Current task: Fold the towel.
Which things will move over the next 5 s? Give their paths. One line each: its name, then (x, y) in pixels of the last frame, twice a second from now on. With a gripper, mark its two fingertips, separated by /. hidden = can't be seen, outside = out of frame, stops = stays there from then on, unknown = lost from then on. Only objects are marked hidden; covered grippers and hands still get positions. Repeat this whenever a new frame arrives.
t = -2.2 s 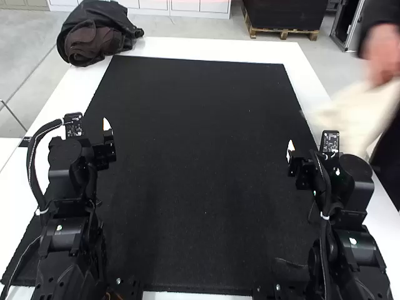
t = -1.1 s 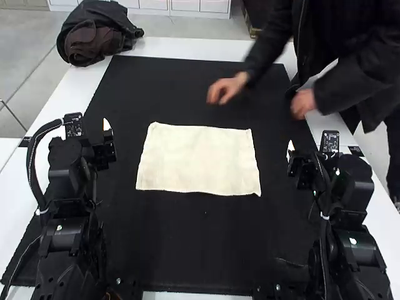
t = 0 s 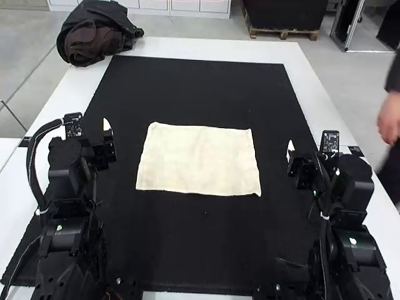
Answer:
robot's left gripper: (71, 130)/(106, 122) (71, 130)/(106, 122) (71, 130)/(106, 122) (71, 130)/(106, 122) (71, 130)/(106, 122) (71, 130)/(106, 122) (73, 134)/(106, 122) (56, 94)/(97, 91) (68, 17)/(106, 24) (113, 90)/(140, 97) (123, 118)/(147, 122)
robot's right gripper: (293, 142)/(324, 140) (293, 142)/(324, 140) (293, 142)/(324, 140) (293, 142)/(324, 140) (293, 142)/(324, 140) (293, 142)/(324, 140) (293, 143)/(324, 139) (303, 115)/(340, 106) (296, 53)/(327, 48) (282, 96)/(309, 94) (273, 109)/(299, 104)

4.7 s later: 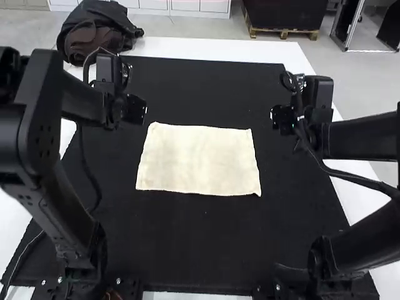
robot's left gripper: (119, 99)/(144, 104) (127, 125)/(150, 128) (134, 130)/(155, 132) (135, 133)/(157, 134) (136, 131)/(157, 133) (137, 132)/(158, 134) (150, 133)/(150, 133) (150, 133)/(150, 133) (149, 121)/(149, 121) (148, 123)/(148, 123) (148, 127)/(148, 127)
robot's right gripper: (276, 107)/(302, 101) (264, 119)/(288, 116) (251, 126)/(272, 124) (244, 125)/(264, 124) (242, 134)/(261, 132) (240, 136)/(259, 134) (250, 136)/(250, 136) (253, 137)/(253, 137) (254, 123)/(254, 123) (255, 123)/(255, 123) (260, 123)/(260, 123)

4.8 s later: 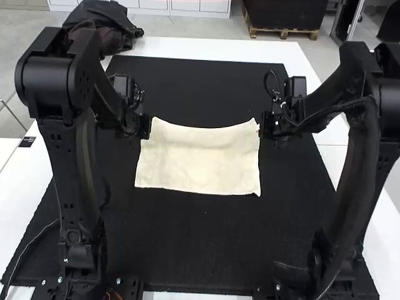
cream towel: (199, 157) (199, 160) (199, 163) (199, 168) (199, 173) (199, 176) (199, 176) (199, 176) (199, 176) (198, 176) (205, 173)
robot's left gripper: (148, 127)/(148, 127) (148, 127)/(148, 127) (146, 132)/(146, 132) (145, 137)/(145, 137) (143, 150)/(143, 150) (139, 163)/(145, 164) (119, 168)/(144, 169) (115, 159)/(140, 159) (116, 151)/(140, 149) (115, 148)/(140, 145) (113, 143)/(138, 140)
robot's right gripper: (258, 125)/(258, 125) (261, 128)/(261, 128) (262, 133)/(262, 133) (262, 146)/(262, 146) (263, 158)/(263, 158) (261, 174)/(265, 175) (254, 174)/(274, 176) (251, 171)/(271, 172) (248, 167)/(268, 169) (248, 173)/(259, 173) (259, 175)/(259, 175)

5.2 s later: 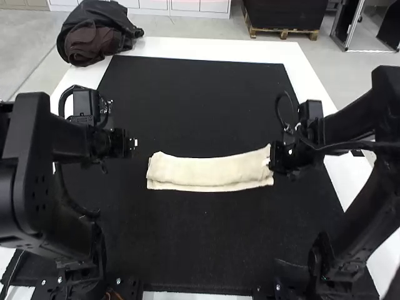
cream towel: (211, 171) (201, 169) (191, 168) (183, 169) (176, 170) stops
robot's left gripper: (110, 142)/(136, 139) (106, 138)/(133, 136) (105, 135)/(132, 133) (105, 138)/(132, 136) (106, 141)/(132, 139) (106, 141)/(132, 139) (106, 140)/(132, 138) (106, 141)/(132, 139) (106, 140)/(132, 138) stops
robot's right gripper: (265, 161)/(265, 161) (236, 149)/(236, 149) (203, 147)/(203, 147) (177, 152)/(177, 152) (158, 152)/(164, 151) (147, 128)/(159, 126) (177, 136)/(177, 136) (165, 156)/(165, 156) (160, 157)/(160, 157) (152, 157)/(152, 157) (150, 167)/(150, 167)

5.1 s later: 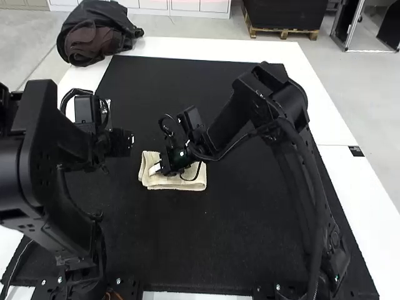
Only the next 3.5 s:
robot's left gripper: (105, 137)/(132, 135) (105, 132)/(131, 130) (96, 99)/(123, 97) (82, 15)/(116, 15) outside outside outside (68, 92)/(107, 89)
robot's right gripper: (150, 169)/(150, 169) (149, 170)/(149, 170) (143, 106)/(143, 106) outside outside outside (372, 31)/outside (308, 120)/(342, 124)

